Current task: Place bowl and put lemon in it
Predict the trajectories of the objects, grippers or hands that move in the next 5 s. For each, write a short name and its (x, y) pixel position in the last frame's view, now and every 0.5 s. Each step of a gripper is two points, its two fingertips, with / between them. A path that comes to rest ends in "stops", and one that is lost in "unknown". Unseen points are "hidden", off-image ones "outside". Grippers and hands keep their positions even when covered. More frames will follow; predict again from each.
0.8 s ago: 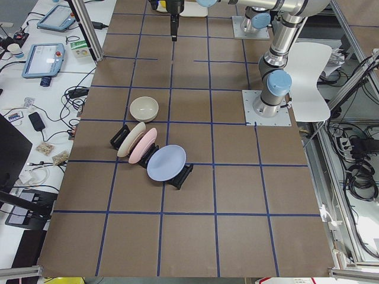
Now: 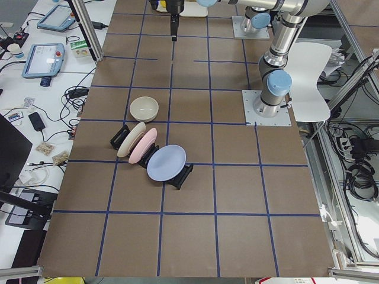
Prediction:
cream bowl: (144, 109) (144, 109) (144, 109) (144, 109) (144, 109) (144, 109) (144, 109) (146, 98) (149, 82) (151, 65) (158, 58)
right gripper: (174, 41)/(174, 38) (170, 57)/(169, 54) (165, 74)/(164, 70) (152, 97)/(151, 93) (141, 117)/(141, 113) (140, 122)/(140, 116) (140, 122)/(140, 118) (143, 110)/(143, 107) (148, 93)/(147, 90) (152, 76)/(152, 73) (159, 68)/(159, 65)

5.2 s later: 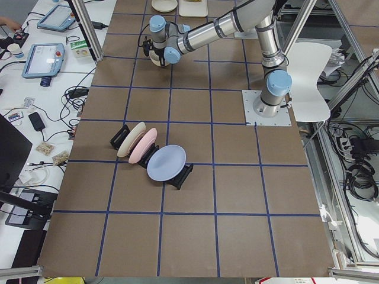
yellow lemon: hidden (166, 2) (167, 14) (168, 26) (169, 38) (169, 43) (168, 48) (168, 52) (167, 53) stops
right gripper: (162, 66)/(162, 64) (168, 64)/(167, 62) (169, 61)/(169, 58) (170, 57)/(170, 54) (171, 54)/(171, 51) (171, 53)/(171, 49) (172, 51)/(171, 47) stops
left gripper: outside (163, 6)/(169, 2) (164, 17)/(170, 13) (166, 30)/(171, 25) (166, 41)/(172, 36) (166, 46)/(172, 41) (165, 51)/(171, 46) (165, 55)/(171, 50) outside outside outside

